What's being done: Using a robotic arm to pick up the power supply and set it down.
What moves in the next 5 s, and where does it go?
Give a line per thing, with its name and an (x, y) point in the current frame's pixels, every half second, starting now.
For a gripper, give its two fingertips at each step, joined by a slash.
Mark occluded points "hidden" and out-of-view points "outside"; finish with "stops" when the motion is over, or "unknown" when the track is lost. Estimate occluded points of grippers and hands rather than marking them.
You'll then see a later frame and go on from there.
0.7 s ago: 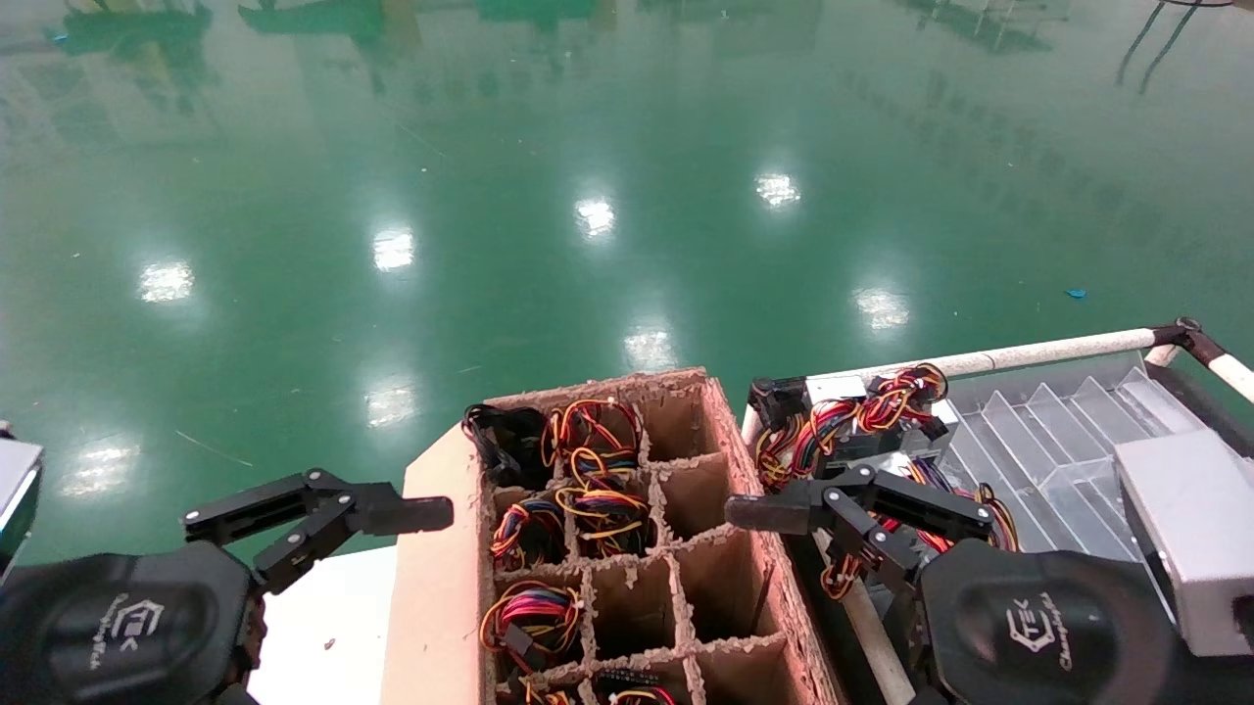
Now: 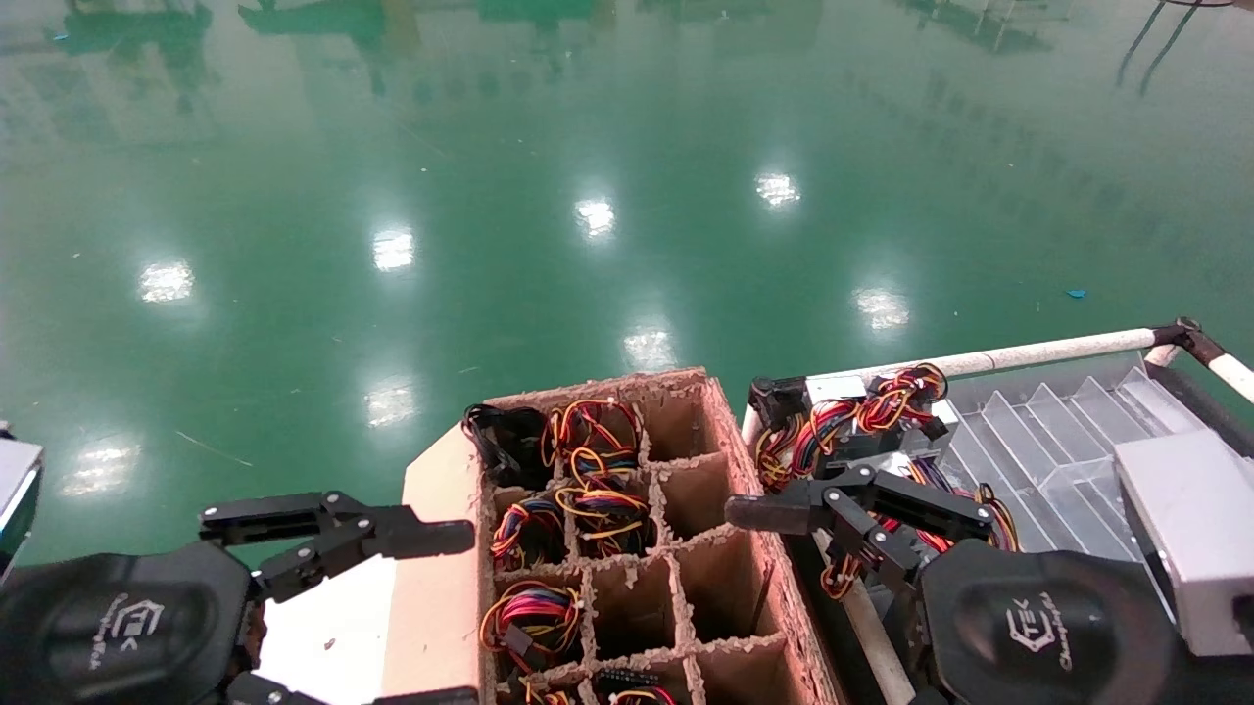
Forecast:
grey power supply with coloured cables: (613, 521) (613, 521) (613, 521) (613, 521) (613, 521) (613, 521) (650, 479) (741, 375) (832, 271) (1003, 286) (1063, 366)
robot's left gripper: outside/(464, 528) (482, 651)/(481, 565) (487, 616)/(487, 594) (487, 611)/(487, 600) (487, 620)/(486, 592) (479, 660)/(479, 558) outside/(461, 524) outside/(450, 512) stops
robot's right gripper: outside/(739, 545) (685, 615)/(705, 494) (638, 594)/(652, 495) (617, 562)/(625, 482) (606, 533)/(610, 485) (603, 519)/(604, 504) (606, 481)/(607, 475) (635, 341)/(637, 336) (809, 171)/(811, 164) (1048, 152)/(1051, 145) (1125, 253)/(1127, 247)

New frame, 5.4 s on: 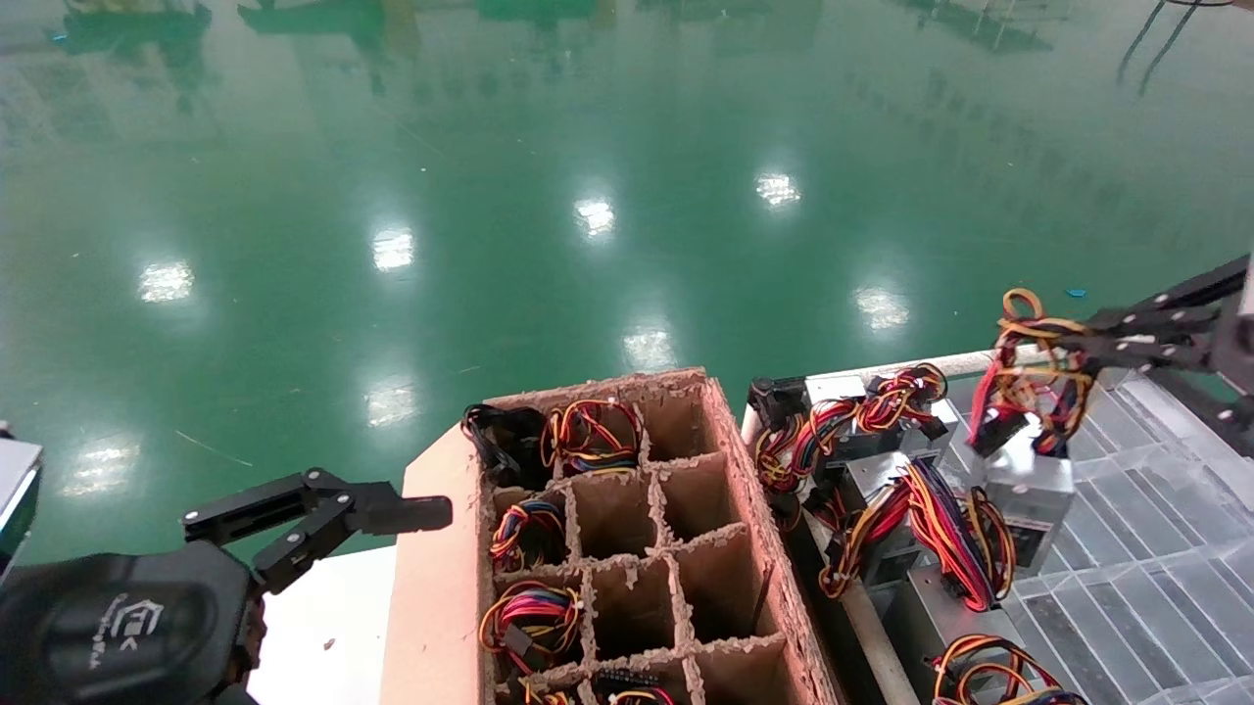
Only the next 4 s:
grey power supply with coloured cables: (1027, 443) (991, 452) (956, 462) (960, 466) stops
robot's right gripper: (1073, 333)/(1075, 328) (991, 388)/(993, 383) (983, 402)/(984, 398) (989, 412)/(991, 407) (989, 416)/(994, 403) (987, 408)/(1006, 365) (961, 406)/(994, 333) (894, 437)/(927, 349) (829, 498)/(853, 394)

